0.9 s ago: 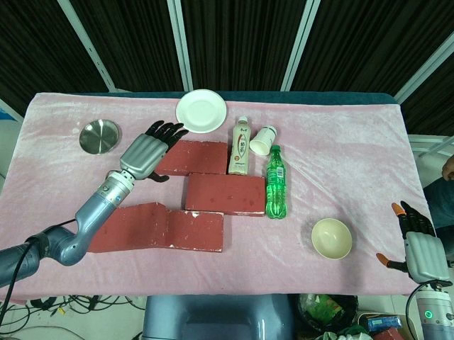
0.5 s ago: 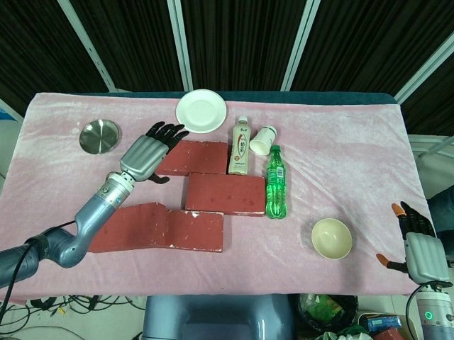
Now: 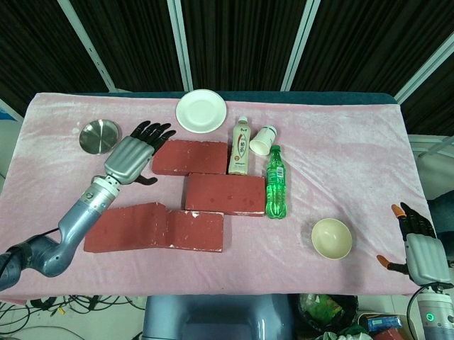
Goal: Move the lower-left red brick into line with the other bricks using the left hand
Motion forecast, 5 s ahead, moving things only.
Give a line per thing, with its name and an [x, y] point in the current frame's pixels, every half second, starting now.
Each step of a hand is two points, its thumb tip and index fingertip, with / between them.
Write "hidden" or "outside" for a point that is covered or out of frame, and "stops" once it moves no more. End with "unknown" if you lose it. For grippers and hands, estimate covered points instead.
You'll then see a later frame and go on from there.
red brick: [126, 227] [126, 227] [126, 227] [126, 227] [126, 227] [126, 227] [125, 226] [126, 206] [134, 180] [141, 180] [138, 184]
left hand: [157, 180]/[176, 131] [88, 222]/[101, 170] [81, 263]/[95, 210] [102, 256]/[114, 205] [115, 253]/[128, 204] [119, 250]/[131, 202] [119, 249]/[130, 202] [117, 229]/[130, 185] [124, 199]/[143, 157] [135, 198]/[152, 159] [133, 203]/[150, 164]

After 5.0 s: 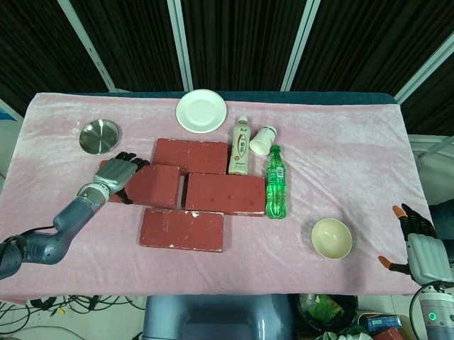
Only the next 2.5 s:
red brick: [138, 184] [143, 185] [148, 186] stops
left hand: [133, 203]/[150, 164] [137, 203]/[153, 164] [142, 205]/[158, 166] [145, 206]/[161, 164] [145, 206]/[161, 162] [78, 212]/[79, 159]

